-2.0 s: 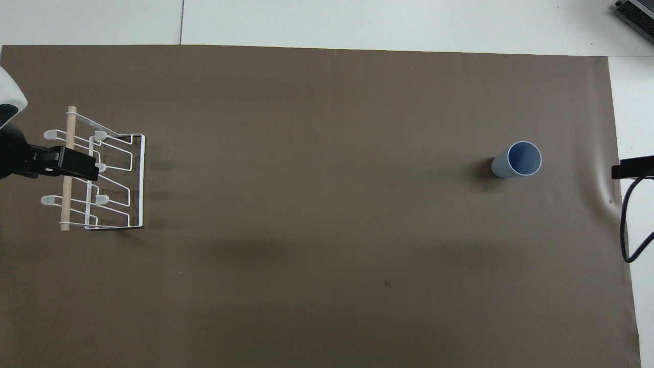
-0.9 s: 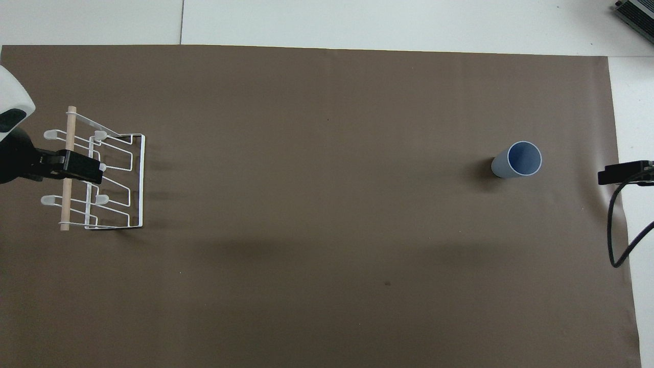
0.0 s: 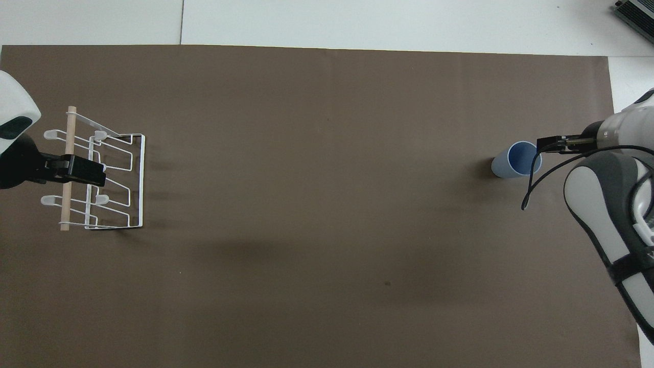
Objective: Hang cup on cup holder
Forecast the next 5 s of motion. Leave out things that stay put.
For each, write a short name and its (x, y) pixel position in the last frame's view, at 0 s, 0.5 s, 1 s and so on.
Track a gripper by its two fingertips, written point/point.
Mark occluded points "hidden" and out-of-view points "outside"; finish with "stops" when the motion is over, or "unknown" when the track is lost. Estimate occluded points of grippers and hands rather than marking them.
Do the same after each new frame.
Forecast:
light blue cup: (517, 160) (517, 160) (517, 160) (519, 161) (515, 147) (460, 122) (365, 108) (290, 112) (247, 126) (227, 147) (223, 153)
robot's left gripper: (99, 179)/(43, 177) (101, 181)/(46, 179) (102, 181)/(47, 179) (97, 181)/(42, 179) (97, 181)/(41, 179) (98, 190)/(42, 195) (125, 180)/(80, 212) (137, 141)/(128, 199) (133, 98)/(141, 163) (177, 107)/(178, 175) (193, 116)/(190, 183)
robot's right gripper: (582, 148)/(539, 147) (560, 156)/(521, 154) (548, 170)/(513, 168) (533, 169)/(525, 169) (534, 156)/(532, 156) (480, 124)/(478, 123) (359, 110)/(358, 109) (284, 122)/(283, 121) (251, 139)/(250, 137) (234, 159)/(233, 157) (232, 163)/(231, 161)

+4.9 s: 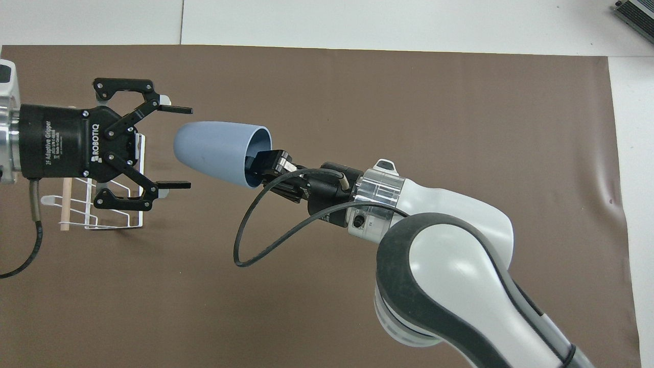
light blue cup: (223, 152) (226, 156) (227, 157) (228, 156) (228, 158) (228, 158) (221, 158) (187, 166) (137, 145) (99, 118) (81, 102)
robot's left gripper: (189, 113)/(188, 180) (209, 124)/(203, 190) (203, 125)/(198, 188) (210, 120)/(206, 183) (217, 126)/(214, 174) (217, 127)/(214, 175) (212, 128)/(209, 175) (179, 135)/(169, 176) (129, 119)/(113, 156) (85, 84)/(63, 115) (67, 74)/(37, 98)
robot's right gripper: (231, 163)/(230, 161) (234, 165)/(232, 164) (235, 167)/(234, 166) (235, 167)/(234, 165) (236, 167)/(234, 165) (244, 165)/(238, 157) (263, 171)/(242, 146) (314, 128)/(277, 121) (390, 94)/(348, 108) (487, 101)/(446, 126) outside/(606, 177)

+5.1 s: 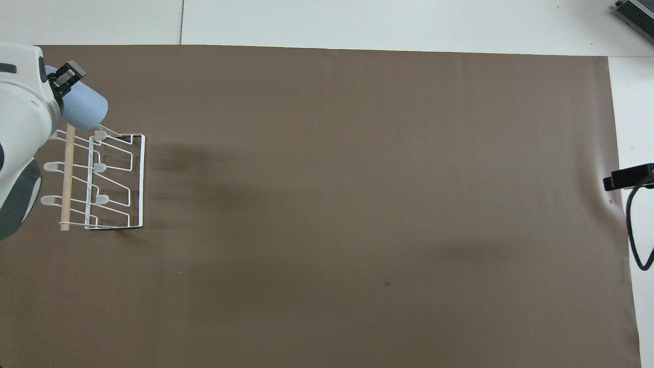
light blue cup: (79, 100) (89, 111) (93, 115) (98, 122) (107, 129) (110, 141) (119, 141) stops
robot's left gripper: (67, 74)/(36, 98) (77, 83)/(46, 104) (82, 86)/(51, 107) (84, 92)/(53, 112) (88, 95)/(56, 116) (91, 92)/(51, 117) (103, 94)/(62, 117) (126, 109)/(80, 128) (84, 159)/(27, 159) (111, 178)/(56, 172) (113, 173)/(57, 172)
robot's right gripper: outside/(608, 185) (624, 175)/(567, 175) (601, 163)/(546, 162) (603, 162)/(550, 159) (622, 172)/(567, 169) (636, 175)/(579, 173) stops

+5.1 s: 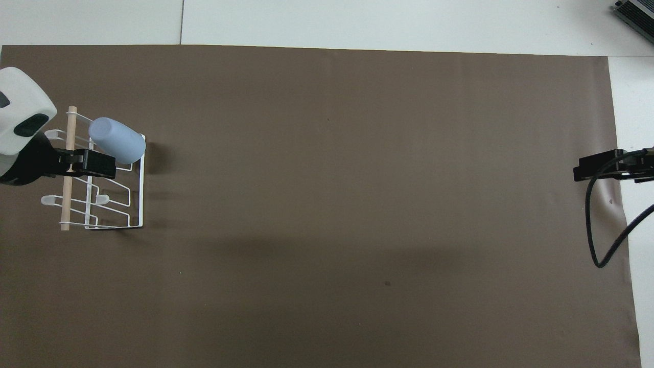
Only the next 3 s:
robot's left gripper: (109, 171)/(53, 170) (93, 162)/(34, 162) (93, 165)/(34, 165) (91, 170)/(33, 168) (84, 169)/(24, 168) (74, 168)/(15, 168) (77, 169)/(18, 167)

